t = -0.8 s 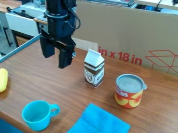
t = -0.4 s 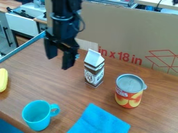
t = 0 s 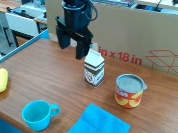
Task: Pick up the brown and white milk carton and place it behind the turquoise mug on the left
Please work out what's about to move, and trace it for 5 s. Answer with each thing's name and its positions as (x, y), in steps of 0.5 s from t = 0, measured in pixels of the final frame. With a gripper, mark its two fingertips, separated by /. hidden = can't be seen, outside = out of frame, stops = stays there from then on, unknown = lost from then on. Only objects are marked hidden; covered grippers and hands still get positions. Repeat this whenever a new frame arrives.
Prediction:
brown and white milk carton: (94, 69) (94, 69) (94, 69) (96, 68) (102, 71) (102, 68) (90, 58) (50, 71) (25, 80) (24, 82) (24, 82)
black robot gripper: (65, 47)/(82, 57) (73, 46)/(89, 54) (78, 51)/(93, 58) (84, 57)/(99, 63) (92, 61)/(106, 68) (92, 60)/(107, 67) (80, 52)/(96, 58) (38, 63)/(55, 69) (12, 72)/(29, 78) (10, 74)/(27, 80) (9, 73)/(26, 79)

